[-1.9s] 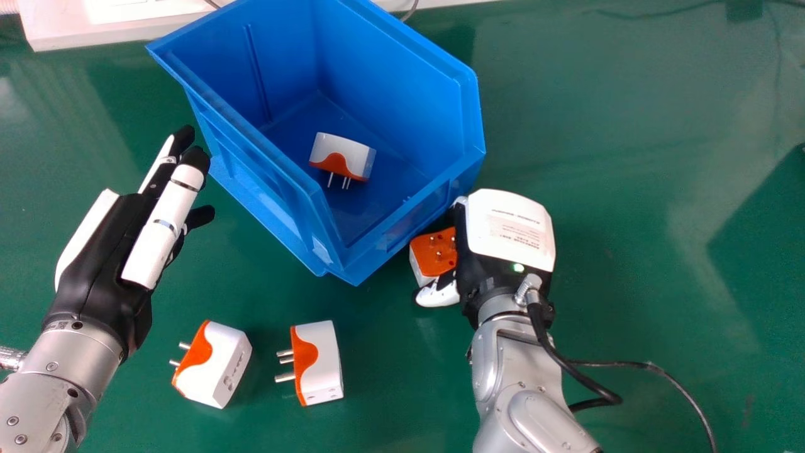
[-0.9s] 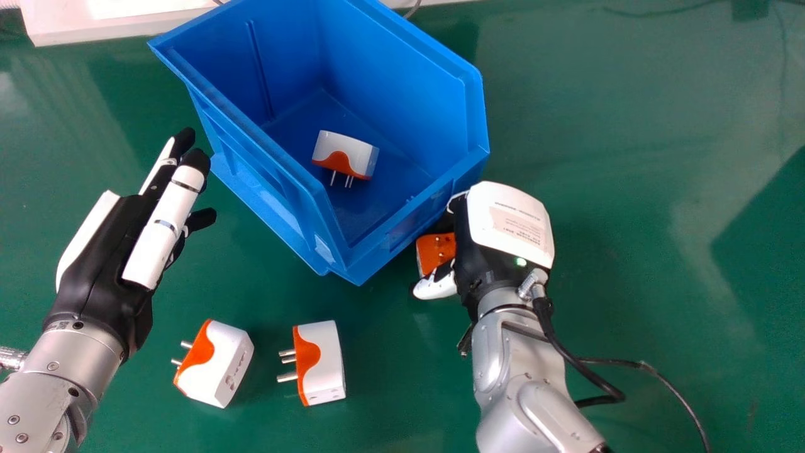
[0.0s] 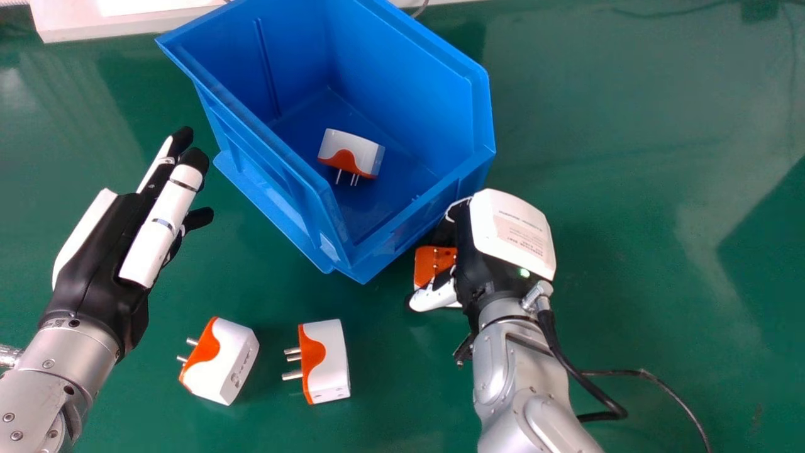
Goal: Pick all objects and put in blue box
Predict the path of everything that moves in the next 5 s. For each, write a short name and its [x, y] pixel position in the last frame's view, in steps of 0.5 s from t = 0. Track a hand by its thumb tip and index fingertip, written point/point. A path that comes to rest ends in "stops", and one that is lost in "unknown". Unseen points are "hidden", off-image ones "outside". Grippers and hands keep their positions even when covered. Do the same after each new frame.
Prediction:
white and orange plug adapter: [436, 269] [454, 288] [462, 279] [469, 269] [467, 246] [425, 166] [383, 86] [357, 53] [374, 136] [361, 139] [358, 140]
white and orange plug adapter: [352, 154] [352, 154] [352, 154] [352, 154] [353, 153] [355, 152] [357, 151] [358, 150] [341, 175] [346, 177] [347, 177]
right robot hand: [410, 305]/[436, 239] [423, 318]/[450, 259] [424, 307]/[453, 246] [425, 295]/[456, 233] [419, 271]/[451, 207] [382, 196]/[415, 130] [344, 122]/[379, 53] [322, 65]/[347, 4] [336, 84]/[340, 13] [325, 85]/[338, 2] [334, 84]/[374, 0]

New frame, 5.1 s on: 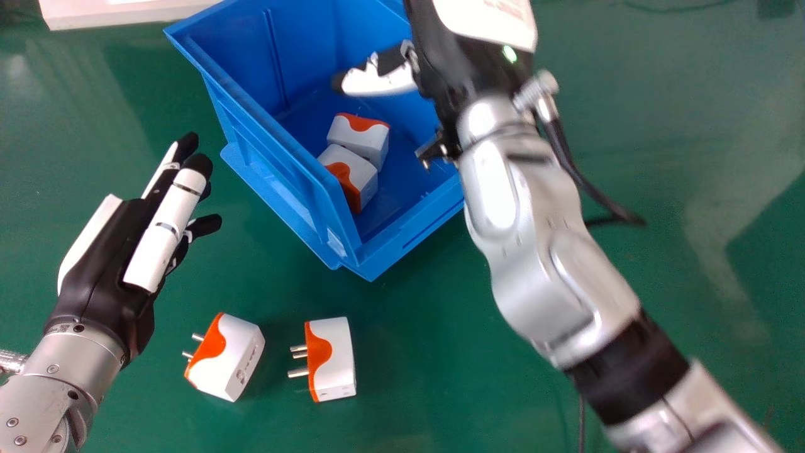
left robot hand: [200, 161]/[191, 138] [182, 169]/[172, 146] [175, 175]/[167, 154] [174, 172]/[167, 150] [175, 172]/[167, 149] [175, 172]/[167, 149] [175, 171]/[167, 147] [177, 169]/[169, 146] [179, 168]/[171, 145] [182, 167]/[174, 145] [188, 165]/[179, 141]
right robot hand: [337, 83]/[384, 0] [380, 229]/[431, 5] [384, 374]/[428, 167] [352, 440]/[365, 262] [335, 450]/[320, 303] [309, 447]/[295, 311] [306, 433]/[297, 296] [320, 426]/[313, 290] [333, 429]/[324, 300] [346, 433]/[336, 310] [341, 419]/[331, 297]

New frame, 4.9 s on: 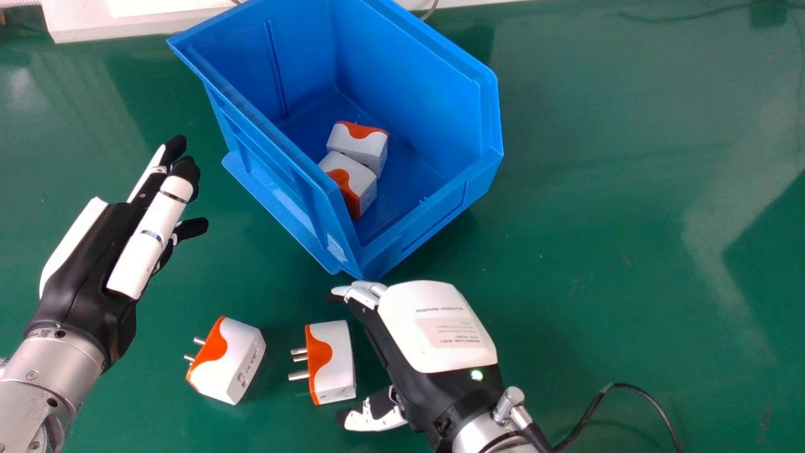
white and orange plug adapter: [328, 360] [328, 360] [328, 360] [328, 360] [328, 359] [321, 365] [313, 373] [317, 373] [375, 335] [432, 298] [462, 264]
left robot hand: [187, 165]/[179, 141] [191, 164]/[182, 140] [195, 160]/[186, 136] [199, 157]/[189, 132] [201, 157]/[191, 134] [202, 154]/[192, 131] [204, 149]/[194, 126] [204, 146]/[194, 122] [198, 145]/[189, 123] [192, 144]/[184, 123] [189, 143]/[180, 122]
right robot hand: [341, 419]/[332, 297] [341, 420]/[329, 299] [341, 419]/[323, 304] [335, 410]/[317, 304] [328, 405]/[312, 312] [320, 414]/[303, 321] [311, 426]/[292, 329] [314, 428]/[297, 327] [361, 391]/[359, 288] [409, 354]/[420, 248] [432, 323]/[456, 212]

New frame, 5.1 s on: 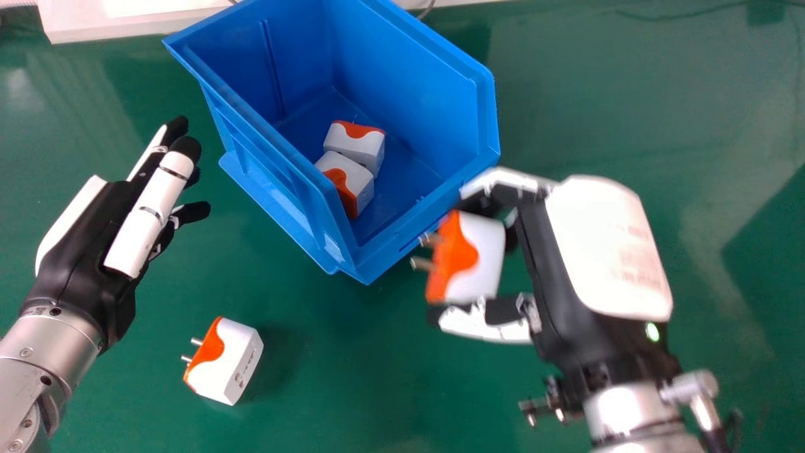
white and orange plug adapter: [357, 147] [357, 143] [358, 141] [360, 139] [361, 137] [363, 135] [365, 133] [364, 133] [363, 137] stops
white and orange plug adapter: [464, 258] [385, 138] [365, 94] [369, 102] [374, 109] [383, 122] [411, 157] [409, 159] stops
left robot hand: [189, 143]/[180, 122] [192, 146]/[184, 122] [190, 172]/[181, 148] [188, 179]/[180, 154] [185, 186]/[178, 160] [184, 191]/[178, 164] [188, 188]/[181, 162] [175, 192]/[168, 165] [146, 196]/[142, 170] [128, 192]/[127, 167] [129, 190]/[127, 165]
right robot hand: [434, 317]/[459, 205] [358, 200]/[375, 88] [351, 148]/[348, 45] [359, 154]/[353, 57] [366, 159]/[358, 69] [368, 161]/[363, 67] [346, 151]/[364, 11] [347, 156]/[391, 0] [355, 238]/[404, 46] [371, 349]/[404, 149] [387, 411]/[415, 228]

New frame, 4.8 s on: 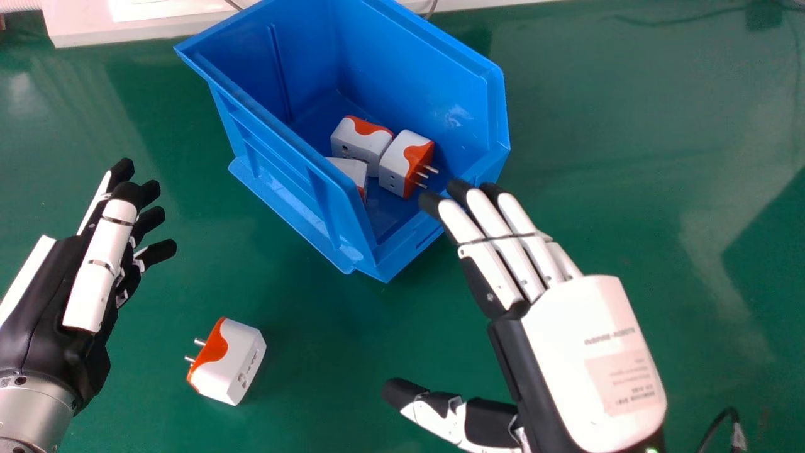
left robot hand: [128, 189]/[126, 164] [131, 191]/[130, 166] [134, 190]/[132, 163] [140, 185]/[137, 159] [145, 182]/[140, 158] [153, 180]/[146, 155] [157, 177]/[152, 156] [160, 176]/[155, 158] [164, 176]/[157, 158] [169, 176]/[159, 157] [178, 173]/[167, 153]
right robot hand: [390, 390]/[425, 200] [382, 443]/[399, 269] [334, 449]/[301, 326] [301, 440]/[227, 333] [284, 407]/[191, 317] [291, 401]/[187, 326] [301, 405]/[197, 335] [295, 399]/[199, 329] [282, 393]/[196, 318] [268, 386]/[192, 307] [271, 383]/[192, 310]

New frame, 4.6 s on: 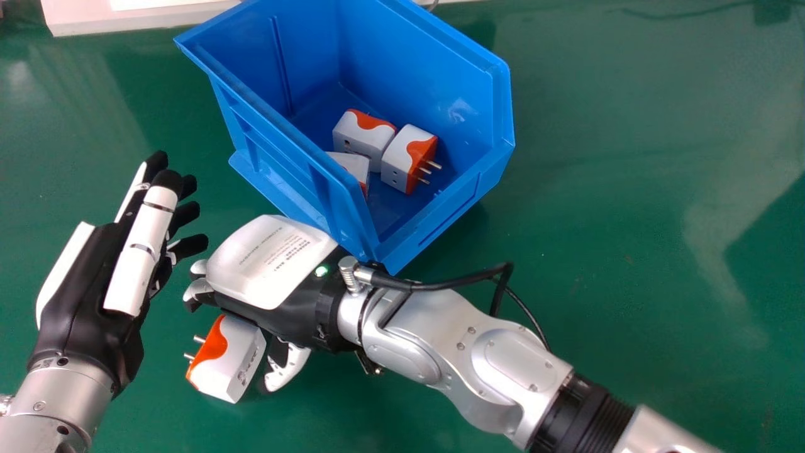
left robot hand: [170, 176]/[160, 157] [180, 172]/[169, 152] [191, 169]/[178, 146] [196, 167]/[183, 143] [199, 167]/[186, 143] [200, 167]/[187, 143] [203, 166]/[189, 142] [206, 166]/[190, 143] [205, 170]/[188, 147] [201, 172]/[184, 151] [209, 166]/[190, 143]
right robot hand: [265, 385]/[191, 305] [272, 383]/[193, 311] [279, 381]/[194, 318] [283, 376]/[195, 319] [285, 368]/[195, 316] [284, 364]/[195, 315] [281, 370]/[193, 319] [267, 375]/[187, 318] [244, 378]/[179, 310] [235, 381]/[177, 308] [260, 394]/[180, 333]

